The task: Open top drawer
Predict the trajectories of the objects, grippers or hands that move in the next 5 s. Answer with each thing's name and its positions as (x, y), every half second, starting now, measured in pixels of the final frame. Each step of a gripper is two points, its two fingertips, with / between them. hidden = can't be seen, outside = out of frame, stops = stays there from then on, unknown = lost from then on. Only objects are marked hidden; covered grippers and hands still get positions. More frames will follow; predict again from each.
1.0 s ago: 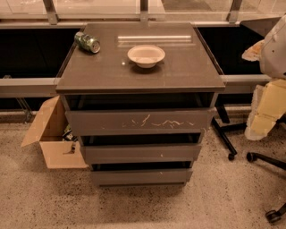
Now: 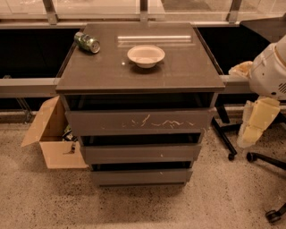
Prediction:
gray scratched drawer: (140, 116) (140, 116) (140, 116) (140, 116) (140, 116) (140, 116) (140, 116) (140, 116) (140, 116) (140, 118) (140, 123)
robot gripper: (230, 72)/(244, 145) (217, 84)/(233, 152) (208, 92)/(225, 157) (202, 98)/(218, 158) (194, 102)/(210, 158) (187, 105)/(201, 157) (182, 106)/(194, 156) (181, 104)/(191, 151) (181, 103)/(189, 148) (180, 109)/(186, 141) (181, 118)/(183, 131)

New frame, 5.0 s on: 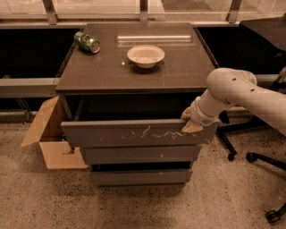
gray scratched drawer: (140, 123) (140, 125) (140, 125) (140, 125) (140, 125) (140, 125) (140, 127) (140, 130) (140, 133) (140, 140) (140, 139)
robot gripper: (181, 118)/(183, 131) (182, 122)/(184, 132) (182, 123)/(184, 133) (182, 123)/(183, 132) (179, 114)/(185, 141) (181, 110)/(191, 152) (180, 115)/(190, 156) (179, 126)/(186, 155) (177, 136)/(183, 154) (180, 148)/(183, 157) (180, 147)/(183, 156)

